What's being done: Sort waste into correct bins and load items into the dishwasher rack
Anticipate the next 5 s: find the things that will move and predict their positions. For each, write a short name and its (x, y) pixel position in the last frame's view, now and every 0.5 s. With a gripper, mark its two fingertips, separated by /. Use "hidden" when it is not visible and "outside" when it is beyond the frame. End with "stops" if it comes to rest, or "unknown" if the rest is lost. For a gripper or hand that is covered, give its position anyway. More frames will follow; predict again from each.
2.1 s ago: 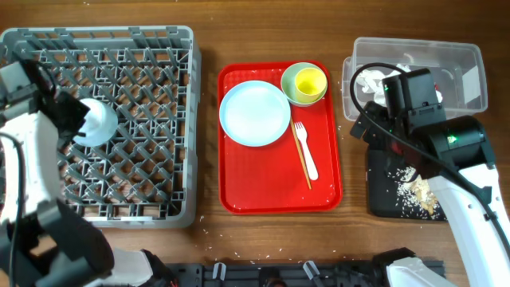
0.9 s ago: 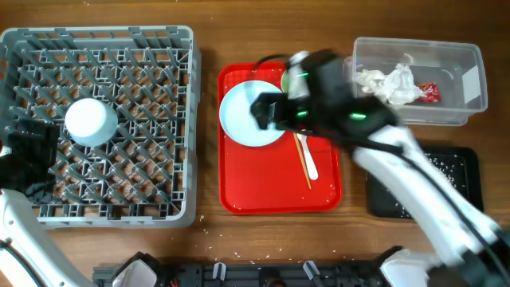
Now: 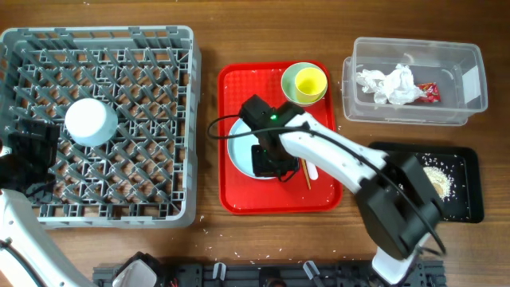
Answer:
light blue plate: (262, 147) (266, 143) (259, 146) (187, 84) (170, 65) (177, 69) (166, 80) stops
wooden chopstick: (298, 144) (300, 147) (310, 148) stops
white plastic fork: (307, 151) (307, 151) (316, 149) hidden hidden (320, 148) stops
robot's left gripper: (52, 174)/(58, 129) (52, 174)/(58, 129) (52, 174)/(58, 129) (52, 174)/(58, 129) (52, 174)/(58, 129) (52, 174)/(58, 129) (52, 174)/(58, 129) (52, 174)/(58, 129) (52, 174)/(58, 129) (52, 174)/(58, 129) (220, 120)/(246, 108)
robot's right gripper: (269, 173)/(269, 173) (221, 168)/(247, 157) (239, 167)/(239, 167) (165, 92)/(165, 92) (147, 46)/(148, 46) (160, 35)/(173, 39) (238, 22)/(273, 31) (299, 64)/(318, 69) (291, 81)/(309, 85) (365, 48)/(406, 70) (392, 64)/(431, 89)

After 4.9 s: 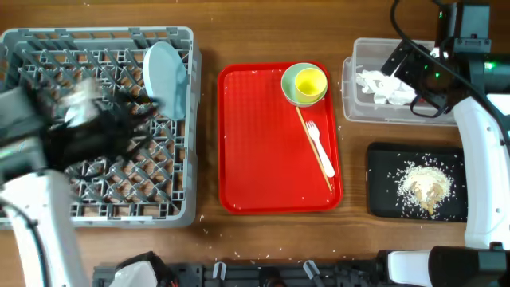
yellow cup: (310, 84) hidden hidden hidden hidden (108, 117) (106, 138) (101, 145) (96, 153) (95, 164) (94, 173)
robot's left gripper: (146, 132)/(156, 102) (272, 67)/(309, 82) (319, 88)/(333, 102) (321, 96)/(321, 96) (301, 53)/(301, 53) (97, 97)/(97, 97) (85, 137)/(85, 137) (79, 146)/(78, 146) (75, 157)/(75, 157) (65, 182)/(64, 176) (91, 155)/(91, 155)

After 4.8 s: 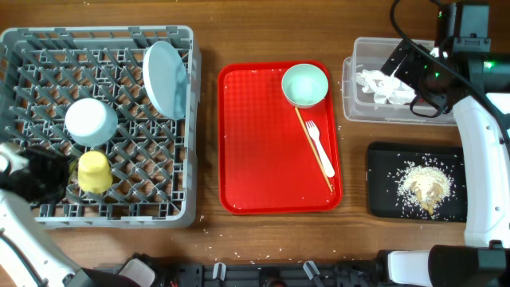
pale green bowl: (304, 85) (304, 85) (304, 85) (304, 85) (304, 86) (304, 88) hidden hidden (276, 73) (231, 62) (172, 49)
wooden chopstick: (314, 148) (314, 148) (314, 148) (314, 148) (313, 149) (311, 152) (310, 154) (282, 181) stops
robot's left gripper: (74, 159)/(74, 159) (79, 175)/(79, 175) (136, 123)/(141, 118) (255, 83)/(295, 89) (313, 90)/(334, 111) (311, 103)/(320, 112) (313, 108)/(313, 108) (313, 111)/(313, 111) (290, 68)/(290, 68) (241, 43)/(241, 43) (160, 36)/(160, 36)

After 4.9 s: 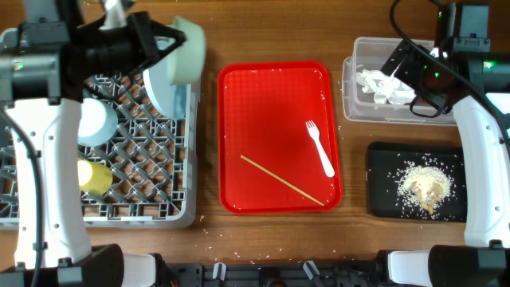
pale green bowl: (186, 51) (131, 45) (76, 38) (86, 43) (96, 49) (103, 57) (97, 73) (95, 78) stops
robot's left gripper: (184, 38)/(184, 38) (107, 32)/(107, 32) (58, 25)/(58, 25) (80, 43)/(80, 43) (108, 34)/(108, 34) (87, 51)/(87, 51) (55, 92)/(53, 80) (101, 66)/(101, 66) (84, 76)/(84, 76) (65, 69)/(65, 69) (162, 116)/(188, 86)

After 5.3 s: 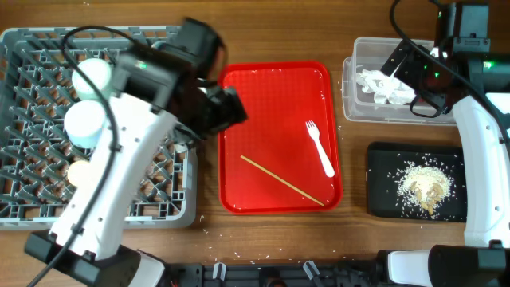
wooden chopstick: (282, 181) (282, 181) (282, 181) (283, 183) (272, 172) (227, 147) (131, 103) (135, 100) (151, 121) (154, 126) (154, 126)
white plastic fork: (320, 148) (320, 148) (320, 148) (322, 146) (320, 159) (320, 167) stops
red tray: (280, 137) (280, 137) (280, 137) (281, 135) (279, 143) (277, 147) stops
robot's left gripper: (200, 142)/(241, 121) (255, 178)/(277, 155) (265, 184)/(280, 168) (272, 178)/(272, 177) (270, 172)/(270, 172) (216, 128)/(216, 128) (117, 87)/(117, 87) (137, 91)/(138, 91) (121, 94)/(156, 92) (162, 111)/(191, 110) (273, 159)/(310, 149)

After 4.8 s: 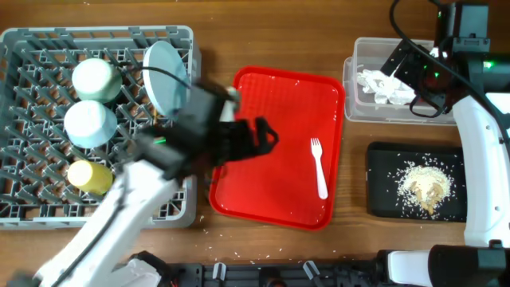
white plastic fork: (320, 167) hidden hidden hidden hidden (320, 180) (320, 180) (320, 179) (317, 178) (313, 177) hidden
robot's left gripper: (239, 148)/(276, 138) (277, 161)/(310, 158) (296, 155)/(329, 157) (298, 158)/(318, 161) (310, 165)/(316, 166) (313, 171)/(314, 171) (303, 156)/(334, 158) (309, 196)/(327, 198) (310, 189)/(326, 191) (301, 184)/(310, 186) (311, 187)/(316, 188)

